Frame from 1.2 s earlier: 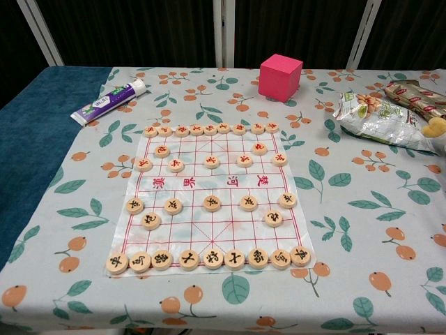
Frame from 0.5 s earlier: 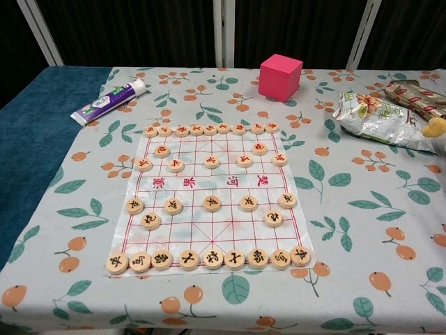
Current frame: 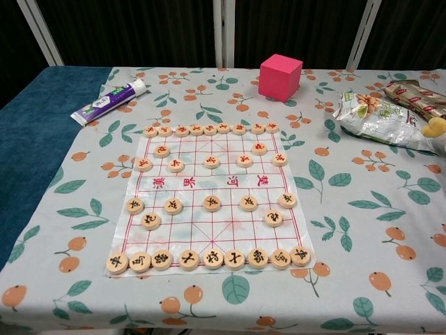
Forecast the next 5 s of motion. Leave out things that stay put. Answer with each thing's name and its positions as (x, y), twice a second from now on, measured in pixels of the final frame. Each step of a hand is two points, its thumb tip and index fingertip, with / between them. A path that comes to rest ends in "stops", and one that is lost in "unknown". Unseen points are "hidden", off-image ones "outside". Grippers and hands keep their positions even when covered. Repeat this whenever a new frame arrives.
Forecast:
round wooden xiangqi piece with black cannon character: (151, 221) (151, 221) (151, 221) (151, 221) (151, 221) (151, 221) (146, 222) (138, 223) (134, 222) (129, 222) (129, 221)
silver and black robot hand: outside outside outside (79, 216)/(130, 152) (114, 235)/(160, 193) (127, 240)/(164, 212) (133, 237)/(158, 218) (134, 236)/(148, 220) (132, 235)/(144, 218) (128, 235)/(139, 218) (126, 234)/(150, 216)

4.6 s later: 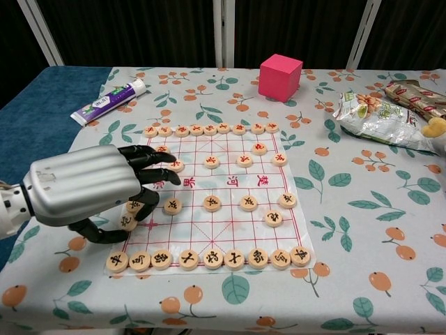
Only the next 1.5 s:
silver and black robot hand: (127, 235)/(138, 218) (126, 234)/(153, 215) (98, 235)/(138, 200) outside

